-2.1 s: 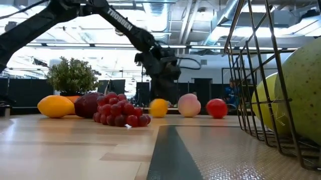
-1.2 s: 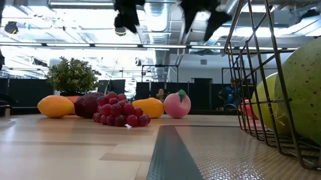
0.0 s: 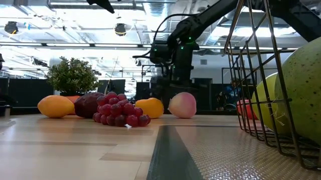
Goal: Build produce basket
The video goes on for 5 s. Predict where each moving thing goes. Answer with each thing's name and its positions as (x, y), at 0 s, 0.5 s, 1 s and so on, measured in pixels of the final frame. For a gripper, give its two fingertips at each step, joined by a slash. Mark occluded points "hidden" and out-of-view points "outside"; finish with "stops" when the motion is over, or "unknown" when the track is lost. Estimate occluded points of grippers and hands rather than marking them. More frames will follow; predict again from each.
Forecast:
pink peach: (183, 105) (188, 74) (192, 49) hidden hidden hidden hidden hidden hidden hidden hidden
robot's left gripper: (113, 14)/(119, 2) (113, 14)/(119, 3) (112, 14)/(118, 4) (112, 14)/(118, 4) (119, 15)/(125, 6) (123, 18)/(128, 9) stops
robot's right gripper: (165, 111)/(186, 113) (177, 114)/(195, 113) (177, 35)/(196, 48) outside outside outside outside outside outside outside outside

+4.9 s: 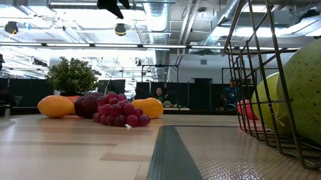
robot's left gripper: (122, 19)/(128, 10) (123, 19)/(129, 10) (124, 19)/(131, 10) (125, 19)/(132, 10) (125, 19)/(132, 10) (126, 19)/(134, 9) (127, 18)/(135, 8) (127, 18)/(135, 8) (126, 18)/(135, 8) (128, 15)/(136, 2) (128, 15)/(136, 1)
robot's right gripper: outside outside outside outside outside outside outside outside outside (301, 4)/outside (249, 53)/(267, 54)

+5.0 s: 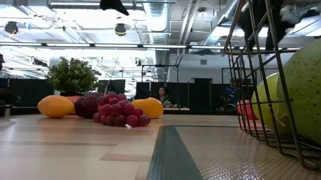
bright red fruit: (248, 109) (248, 109) (250, 97) (251, 85) (290, 39) hidden hidden hidden hidden hidden hidden
robot's left gripper: (128, 15)/(136, 1) (127, 16)/(135, 2) (127, 17)/(134, 3) (124, 18)/(132, 5) (123, 18)/(130, 6) (124, 18)/(129, 6) (125, 17)/(131, 5) (128, 16)/(134, 3) (130, 15)/(136, 3) stops
robot's right gripper: (249, 53)/(267, 54) (245, 97)/(261, 96) (247, 108)/(259, 106) (245, 91)/(257, 93) (277, 25)/(299, 40) outside outside outside outside outside outside

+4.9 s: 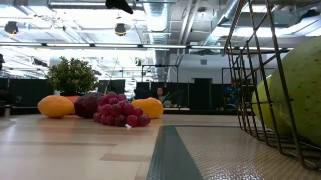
yellow-orange pepper: (147, 108) (147, 108) (147, 108) (147, 108) (147, 108) (148, 108) (148, 104) (163, 73) (199, 14) (263, 1) (306, 0)
robot's left gripper: (132, 14)/(138, 2) (130, 13)/(135, 0) outside outside (95, 0)/outside (95, 1)/outside (94, 2)/outside (94, 2)/outside (94, 2)/outside outside (115, 3)/outside
robot's right gripper: outside outside (210, 23)/(228, 34) (167, 71)/(163, 71) (158, 94)/(147, 91) (154, 103)/(141, 99) (158, 114)/(147, 111) (157, 77)/(153, 78) (196, 11)/(195, 22) outside outside

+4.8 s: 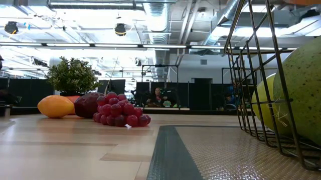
yellow mango: (56, 107) (56, 107) (56, 107) (56, 107) (56, 107) (56, 107) (56, 107) (56, 107) (56, 107) (54, 107) (46, 106)
robot's left gripper: outside (118, 7)/outside (118, 7)/outside (117, 7)/outside (116, 7)/outside (117, 8)/outside (112, 2)/outside outside outside outside outside
robot's right gripper: outside outside outside outside outside outside outside/(289, 13) (141, 42)/(150, 50) (93, 67)/(105, 72) (83, 91)/(95, 94) (82, 103)/(95, 105)

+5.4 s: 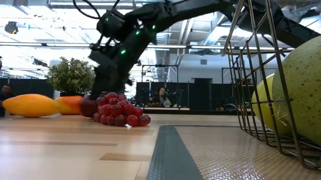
dark maroon fruit: (95, 105) (141, 33) hidden (293, 17) (288, 28) (277, 48) (280, 54) (287, 56) (295, 58) stops
robot's left gripper: outside outside outside outside outside outside outside outside (81, 11)/(89, 5) (64, 72)/(75, 74) (62, 94)/(74, 97)
robot's right gripper: (90, 99)/(101, 102) (129, 26)/(136, 39) outside outside/(274, 5) (286, 25)/(275, 40) (270, 46)/(266, 56) (266, 36)/(265, 52) outside/(237, 23) (155, 12)/(168, 29) outside/(186, 0) outside/(189, 1)

